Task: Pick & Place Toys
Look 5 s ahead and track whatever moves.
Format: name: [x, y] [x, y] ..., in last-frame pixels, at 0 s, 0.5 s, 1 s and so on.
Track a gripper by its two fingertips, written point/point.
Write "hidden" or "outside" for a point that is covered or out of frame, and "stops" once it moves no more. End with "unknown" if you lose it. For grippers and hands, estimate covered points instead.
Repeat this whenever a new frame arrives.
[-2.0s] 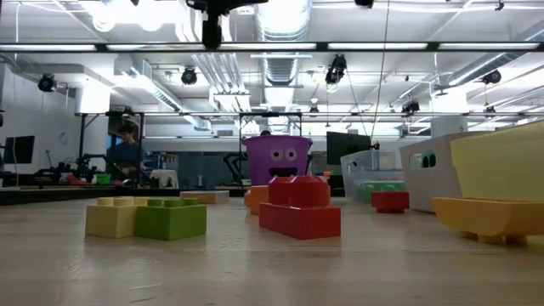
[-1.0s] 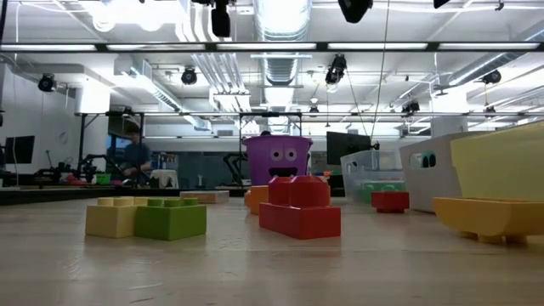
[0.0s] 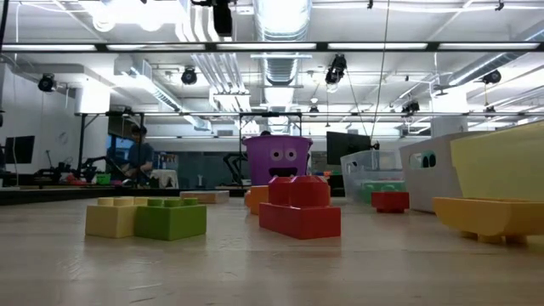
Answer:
small pale yellow block: hidden hidden hidden hidden hidden hidden hidden hidden [368, 73] [391, 143] [390, 157]
robot's left gripper: outside outside outside outside outside outside outside [267, 33]/outside [224, 103]/[253, 67] [205, 143]/[240, 120] [186, 163]/[224, 153]
robot's right gripper: outside outside outside outside outside outside outside outside [373, 73]/[373, 81] [386, 150]/[391, 155] [381, 153]/[386, 157]

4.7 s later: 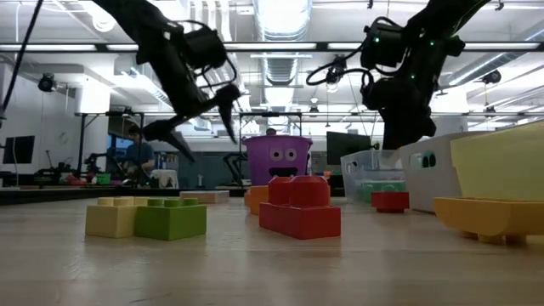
small pale yellow block: [392, 157] [389, 157] [391, 163] [394, 170] [397, 177] hidden hidden hidden hidden hidden hidden
flat wooden block: [204, 197] [204, 197] [203, 197] [202, 197] [201, 197] [201, 197] [201, 197] [199, 197] [198, 187] [250, 99] [302, 18]
robot's left gripper: [198, 161]/[235, 142] [190, 168]/[228, 161] [184, 186]/[222, 183] [184, 197]/[222, 196] [184, 201]/[222, 200] [184, 201]/[222, 200] [184, 201]/[222, 200] [186, 201]/[215, 201] [186, 198]/[213, 198] [241, 140]/[262, 115] [308, 9]/outside
robot's right gripper: [386, 157]/[391, 161] [381, 156]/[386, 159] [384, 164]/[388, 166] [382, 164]/[386, 166] [393, 178]/[393, 179] [392, 178]/[393, 180] [390, 177]/[394, 181] [374, 160]/[380, 166] [364, 140]/[372, 149] [369, 68]/[363, 89] outside

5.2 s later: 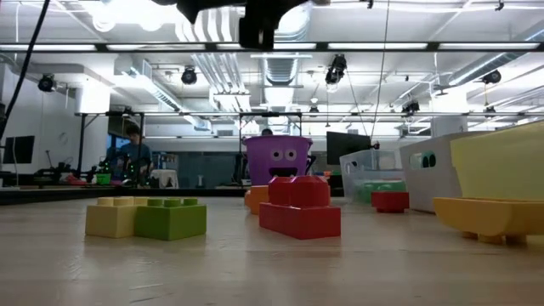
flat wooden block: [313, 0] hidden hidden hidden hidden hidden hidden [468, 0] hidden hidden hidden
robot's left gripper: outside outside outside outside outside outside outside [224, 58]/[244, 16] [202, 69]/[219, 32] stops

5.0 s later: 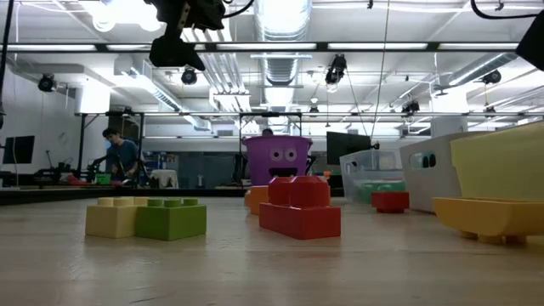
robot's left gripper: [202, 69]/[218, 31] [202, 69]/[218, 31] [202, 69]/[218, 31] [203, 70]/[219, 33] [203, 70]/[219, 33] [203, 70]/[219, 33] [202, 70]/[219, 33] [202, 70]/[219, 33] [202, 70]/[219, 33] [194, 71]/[214, 34] [167, 63]/[139, 19]

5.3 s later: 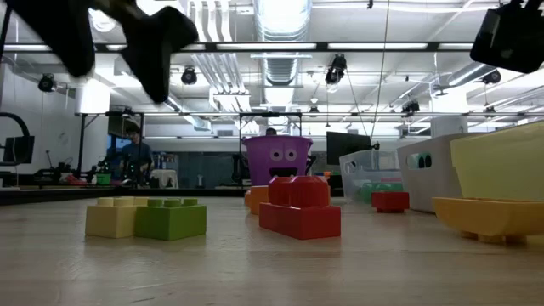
cream yellow toy brick: [119, 218] [119, 218] [108, 218] [98, 145] hidden hidden hidden hidden hidden hidden hidden
robot's left gripper: [164, 99]/[97, 75] [162, 186]/[69, 197] [142, 220]/[74, 236] [108, 218]/[70, 221] outside outside outside outside outside outside outside
robot's right gripper: outside/[499, 50] outside/[509, 41] outside/[518, 35] outside/[479, 5] outside outside outside outside outside outside outside

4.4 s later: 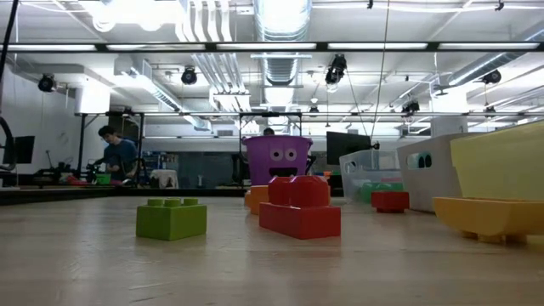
cream yellow toy brick: hidden hidden hidden hidden [378, 63] [389, 129] [393, 167] [390, 175] [388, 179] stops
robot's left gripper: outside outside outside outside [203, 56]/[230, 11] [178, 84]/[210, 42] [188, 76]/[219, 29] [186, 75]/[217, 27] stops
robot's right gripper: outside outside outside outside [361, 38]/[367, 45] [391, 144]/[399, 148] [373, 177]/[381, 179] [375, 174]/[383, 175] [373, 182]/[381, 183] [372, 182]/[383, 184] [372, 176]/[384, 178]

